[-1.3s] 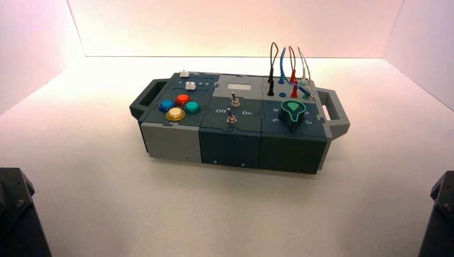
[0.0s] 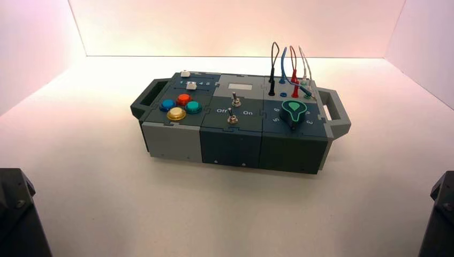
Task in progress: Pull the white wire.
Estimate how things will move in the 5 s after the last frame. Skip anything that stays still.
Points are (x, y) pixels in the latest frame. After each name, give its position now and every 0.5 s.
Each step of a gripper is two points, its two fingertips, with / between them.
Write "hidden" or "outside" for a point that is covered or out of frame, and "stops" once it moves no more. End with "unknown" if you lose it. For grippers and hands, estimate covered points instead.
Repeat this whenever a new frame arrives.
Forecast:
robot's left gripper: outside (283, 35)/(314, 47) (301, 52)/(332, 70) (285, 54)/(319, 75) (285, 53)/(317, 74) (294, 62)/(326, 82) (295, 67)/(324, 86) (295, 72)/(323, 91) (297, 77)/(321, 94) (307, 85)/(309, 87) (317, 62)/(319, 63)

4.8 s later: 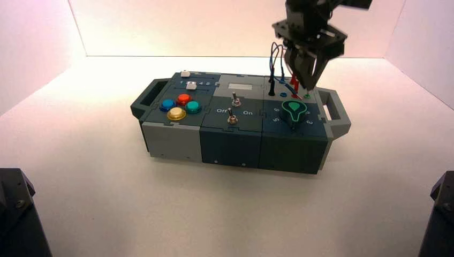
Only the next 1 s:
robot's left gripper: (309, 79)/(311, 80) (318, 59)/(320, 60) (300, 47)/(333, 66)

